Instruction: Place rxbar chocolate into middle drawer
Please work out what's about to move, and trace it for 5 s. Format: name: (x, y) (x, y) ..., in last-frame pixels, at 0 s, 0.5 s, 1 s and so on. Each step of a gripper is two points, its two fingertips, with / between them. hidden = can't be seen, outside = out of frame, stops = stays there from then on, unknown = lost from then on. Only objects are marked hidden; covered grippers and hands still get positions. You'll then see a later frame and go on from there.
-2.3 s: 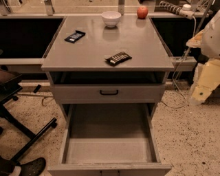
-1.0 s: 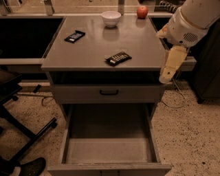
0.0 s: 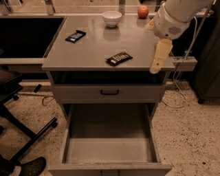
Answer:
robot gripper: (153, 72)/(145, 27) (145, 64)/(135, 24) (136, 56)/(125, 20) (130, 59)/(119, 25) (128, 61)/(115, 29) (126, 62)/(114, 32) (126, 64)/(114, 34) (126, 65)/(115, 36) (126, 65)/(115, 37) (126, 66)/(115, 39) (126, 67)/(116, 41)

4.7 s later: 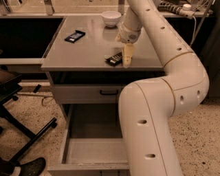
robot gripper: (126, 67)/(115, 40) (126, 67)/(116, 43) (125, 67)/(116, 49) (124, 66)/(117, 52) (123, 65)/(119, 56) stops

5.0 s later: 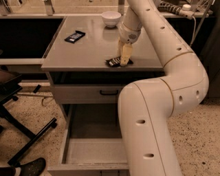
robot gripper: (123, 65)/(119, 56) (123, 65)/(119, 56) (123, 65)/(118, 56) (123, 65)/(117, 51) (124, 67)/(114, 39) (123, 59)/(114, 33) (120, 56)/(113, 33) (123, 58)/(113, 27) (124, 58)/(116, 27) (126, 59)/(117, 27) (125, 62)/(116, 31)

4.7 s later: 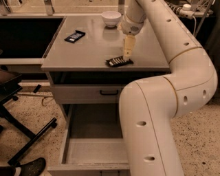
black rxbar chocolate bar: (119, 62) (119, 62) (119, 60) (118, 58) (117, 56) (117, 55) (117, 55) (116, 53) (115, 52) (113, 40) (111, 28)
robot gripper: (126, 59)/(118, 28) (124, 63)/(116, 33) (122, 63)/(115, 39) (120, 60)/(115, 45) (120, 61)/(115, 43) (120, 62)/(114, 41) (118, 60)/(115, 46) (117, 55)/(115, 48) (117, 51)/(115, 48) (116, 39)/(114, 37) (114, 27)/(112, 25)

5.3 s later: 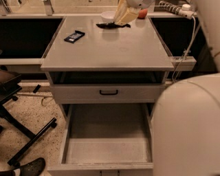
black rxbar chocolate bar: (113, 25) (117, 33) (119, 50) (120, 59) (117, 75) (114, 94) (106, 124) (104, 128) (102, 135) (106, 129) (104, 119)
robot gripper: (118, 24)/(115, 22) (123, 32)/(119, 29) (126, 50)/(122, 46) (126, 59)/(122, 55) (123, 75)/(120, 71) (118, 95)/(117, 91) (109, 126)/(108, 122) (106, 129)/(105, 126) (101, 137)/(101, 133) (106, 131)/(105, 127) (104, 122)/(104, 118)

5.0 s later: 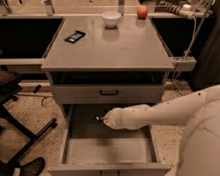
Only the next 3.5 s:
black rxbar chocolate bar: (104, 119) (105, 120) (106, 125) (107, 133) (106, 140) (106, 144) stops
robot gripper: (104, 122)/(104, 118) (105, 123)/(104, 119) (106, 128)/(105, 124) (106, 135)/(106, 132) (106, 142)/(106, 139) (105, 147)/(105, 143) (105, 147)/(105, 143) (103, 153)/(106, 141)

